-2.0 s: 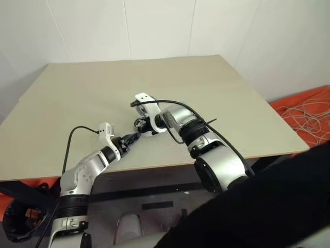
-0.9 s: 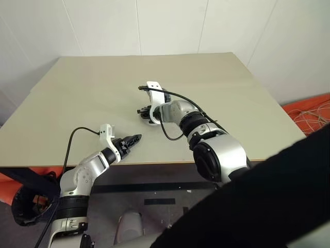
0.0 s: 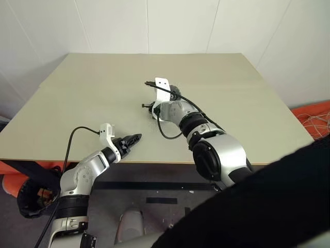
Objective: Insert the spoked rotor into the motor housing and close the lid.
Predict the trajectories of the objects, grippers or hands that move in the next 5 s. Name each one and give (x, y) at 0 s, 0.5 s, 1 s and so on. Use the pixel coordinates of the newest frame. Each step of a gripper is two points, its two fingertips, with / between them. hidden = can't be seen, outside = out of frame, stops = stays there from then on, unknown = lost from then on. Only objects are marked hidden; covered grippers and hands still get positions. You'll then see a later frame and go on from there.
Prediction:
grey motor housing with hinged lid: (164, 104) (160, 105) (159, 106) (156, 107) stops
spoked rotor: (160, 110) (156, 111) (156, 111) (154, 112) stops
left gripper: (142, 134)/(141, 136) (141, 133)/(140, 135) (142, 131)/(141, 134) (144, 126)/(143, 129) (143, 125)/(142, 128) (143, 126)/(142, 129) stops
right gripper: (153, 112)/(158, 105) (146, 111)/(155, 104) (164, 114)/(166, 103) (166, 120)/(167, 106) (163, 122)/(164, 108) (158, 120)/(160, 108) (154, 117)/(156, 107) (153, 116)/(155, 106) (153, 115)/(155, 105) (154, 115)/(156, 105) (152, 116)/(154, 110)

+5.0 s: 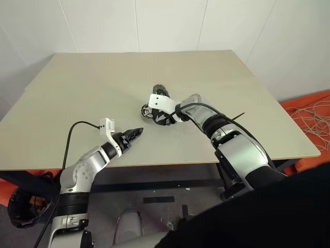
grey motor housing with hinged lid: (155, 106) (154, 106) (158, 107) (160, 110) (158, 122) (156, 123) (155, 121) (155, 116) (155, 112) (158, 114) (164, 118)
spoked rotor: (152, 111) (152, 111) (156, 112) (158, 113) (156, 125) (153, 125) (152, 122) (151, 118) (149, 114) (152, 116) (156, 121)
left gripper: (143, 128)/(142, 130) (143, 129)/(142, 131) (142, 129)/(141, 131) (143, 129)/(142, 131) (144, 128)/(143, 130) (143, 129)/(142, 131) (142, 129)/(141, 131) (143, 125)/(142, 127) (145, 122)/(143, 124) (144, 122)/(143, 125) (143, 124)/(142, 126)
right gripper: (152, 116)/(154, 110) (147, 117)/(150, 110) (147, 116)/(152, 105) (153, 117)/(157, 106) (154, 129)/(156, 118) (147, 130)/(150, 120) (142, 130)/(147, 119) (135, 116)/(141, 108) (128, 100)/(135, 95) (131, 97)/(139, 91) (138, 97)/(145, 90)

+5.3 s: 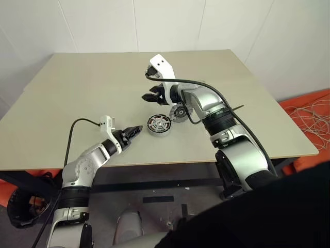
grey motor housing with hinged lid: (167, 120) (167, 120) (167, 120) (168, 121) (163, 122) (160, 123) stops
left gripper: (143, 126)/(142, 128) (140, 119)/(139, 121) (139, 118)/(138, 120) (137, 117)/(136, 120) (135, 117)/(134, 120) (134, 116)/(133, 119) (132, 113)/(131, 115) stops
right gripper: (142, 97)/(149, 90) (208, 86)/(215, 79) (205, 107)/(212, 102) (196, 109)/(202, 105) (173, 109)/(178, 106) (162, 109)/(168, 107) (162, 109)/(169, 106) (159, 113)/(171, 107) (159, 119)/(174, 108) (151, 111)/(167, 100) (149, 117)/(164, 104)

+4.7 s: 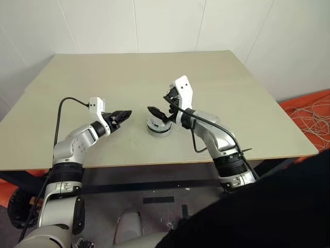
left gripper: (132, 111)/(131, 113) (132, 112)/(130, 114) (130, 111)/(129, 113) (130, 111)/(129, 113) (130, 111)/(129, 113) (135, 111)/(134, 113) (147, 110)/(146, 113) (156, 108)/(155, 111) (159, 117)/(158, 120) stops
right gripper: (147, 107)/(164, 97) (149, 123)/(164, 110) (151, 124)/(163, 113) (152, 124)/(164, 113) (154, 124)/(166, 113) (154, 125)/(166, 114) stops

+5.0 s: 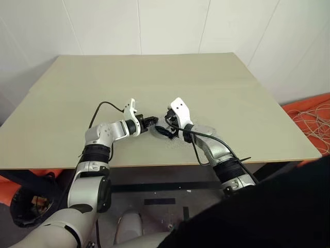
grey motor housing with hinged lid: (163, 127) (163, 127) (164, 127) (164, 128) (163, 128) (163, 128) (162, 127) (160, 126) (160, 124) (160, 123) (162, 119)
left gripper: (158, 118)/(157, 121) (159, 118)/(158, 121) (159, 118)/(158, 120) (158, 118)/(156, 121) (158, 118)/(156, 121) (157, 118)/(156, 121) (156, 118)/(155, 120) (154, 117)/(153, 119) stops
right gripper: (155, 127)/(167, 115) (155, 122)/(169, 110) (185, 105)/(190, 107) (179, 119)/(191, 126) (172, 119)/(183, 127) (168, 118)/(177, 128) (162, 119)/(171, 129) (160, 120)/(169, 129) (161, 118)/(169, 127) (161, 115)/(168, 125) (164, 110)/(170, 121)

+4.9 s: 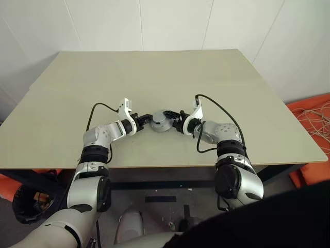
grey motor housing with hinged lid: (161, 121) (165, 109) (166, 99) (166, 90) (165, 87) (162, 90) (160, 92) (161, 92) (159, 94) (141, 94) (130, 101)
left gripper: (153, 116)/(152, 118) (152, 112)/(151, 115) (150, 105)/(149, 110) (144, 94)/(145, 103) (147, 83)/(151, 98) (152, 79)/(156, 98) (156, 81)/(157, 98) (159, 84)/(157, 97) (157, 86)/(155, 99) (140, 86)/(138, 98) (129, 93)/(127, 105)
right gripper: (163, 113)/(169, 123) (168, 101)/(172, 112) (170, 91)/(173, 103) (170, 81)/(173, 94) (169, 78)/(172, 91) (165, 81)/(170, 95) (163, 83)/(168, 97) (163, 82)/(169, 97) (167, 77)/(174, 96) (179, 74)/(187, 90) (182, 74)/(189, 89)

